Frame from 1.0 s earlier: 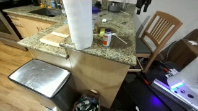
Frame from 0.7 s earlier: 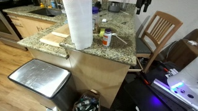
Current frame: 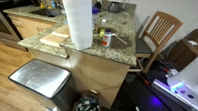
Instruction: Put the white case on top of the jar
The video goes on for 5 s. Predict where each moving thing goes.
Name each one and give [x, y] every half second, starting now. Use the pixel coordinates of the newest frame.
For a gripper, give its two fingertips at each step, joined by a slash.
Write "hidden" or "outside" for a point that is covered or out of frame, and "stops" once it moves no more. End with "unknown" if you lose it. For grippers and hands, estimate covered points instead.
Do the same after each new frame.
small white case: [104, 21] [104, 21] [104, 21] [104, 21] [104, 21] [104, 21] [104, 21] [104, 21] [105, 21] [107, 17] [109, 10]
gripper: outside outside [123, 8]/[114, 8] [120, 11]/[110, 11] [110, 15]/[102, 14] [111, 16]/[102, 14] [110, 20]/[102, 18] [110, 23]/[102, 21] [109, 23]/[104, 21] [108, 22]/[105, 21] [111, 13]/[107, 12]

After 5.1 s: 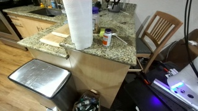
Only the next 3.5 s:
small white case: [110, 8] hidden hidden [94, 1] [94, 3] [93, 5] stops
gripper: [112, 9]/[108, 8] outside [114, 2]/[110, 1] [99, 3]/[95, 2] [98, 3]/[93, 3] [94, 8]/[89, 7] [96, 6]/[88, 6] outside

